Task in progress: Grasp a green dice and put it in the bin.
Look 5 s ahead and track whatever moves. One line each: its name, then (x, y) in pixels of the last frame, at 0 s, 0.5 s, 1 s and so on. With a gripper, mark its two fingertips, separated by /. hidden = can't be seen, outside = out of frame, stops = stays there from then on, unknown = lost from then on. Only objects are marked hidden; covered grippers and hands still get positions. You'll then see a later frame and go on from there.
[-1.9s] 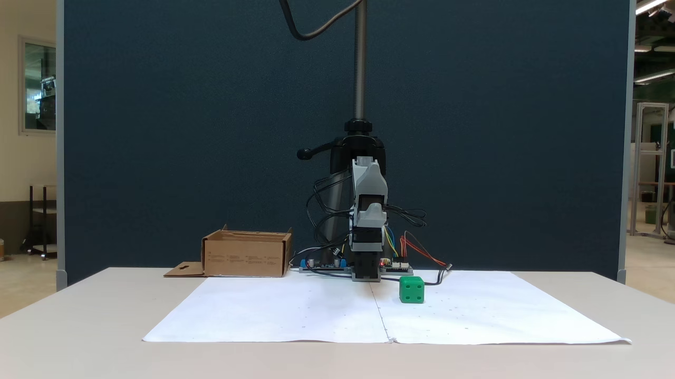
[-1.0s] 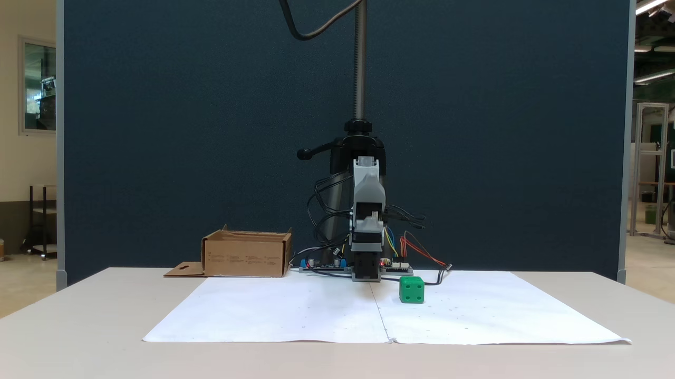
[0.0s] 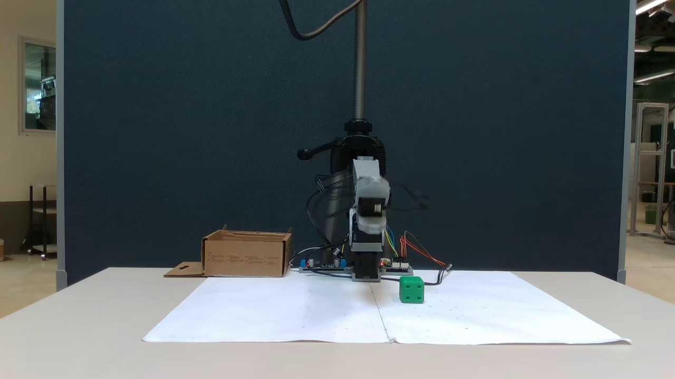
gripper: (379, 152)/(379, 187) (401, 156)/(398, 190) (397, 193)/(398, 210) (397, 215)/(397, 223) (422, 230)/(419, 238) (429, 239)/(426, 244) (430, 245)/(428, 249) (430, 258)/(429, 261) (429, 264)/(427, 267) (429, 275)/(427, 276) (430, 301)/(428, 296)

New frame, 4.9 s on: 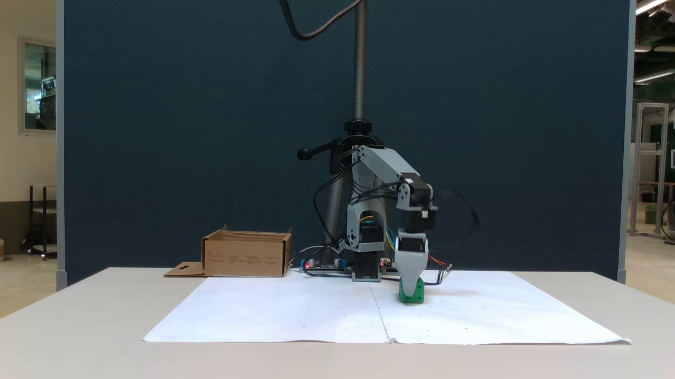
green dice: (411, 290) (411, 290) (411, 262) (404, 237) (343, 219) (273, 203) (258, 207) (252, 220) hidden hidden hidden
gripper: (430, 296)/(427, 293) (429, 306)/(428, 302) (424, 300)/(425, 299) (421, 237)/(420, 241) (332, 214)/(338, 222) (224, 193)/(237, 201) (229, 210)/(241, 216) (223, 222)/(235, 228) (203, 217)/(227, 230) (204, 143)/(224, 174) (329, 129)/(336, 167)

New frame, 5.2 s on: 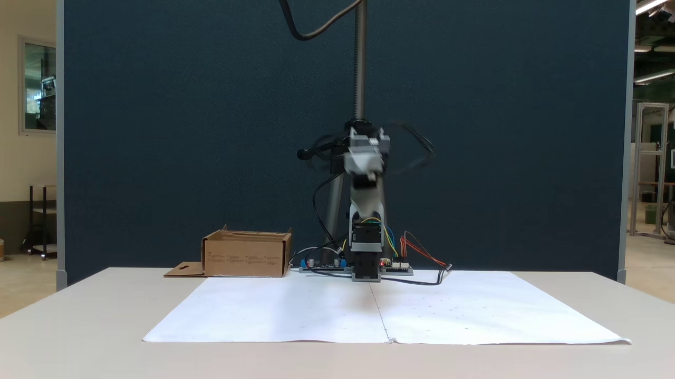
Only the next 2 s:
gripper: (367, 140)/(369, 178) (371, 150)/(373, 187) (370, 194)/(373, 229) (370, 194)/(372, 228) (369, 156)/(372, 185)

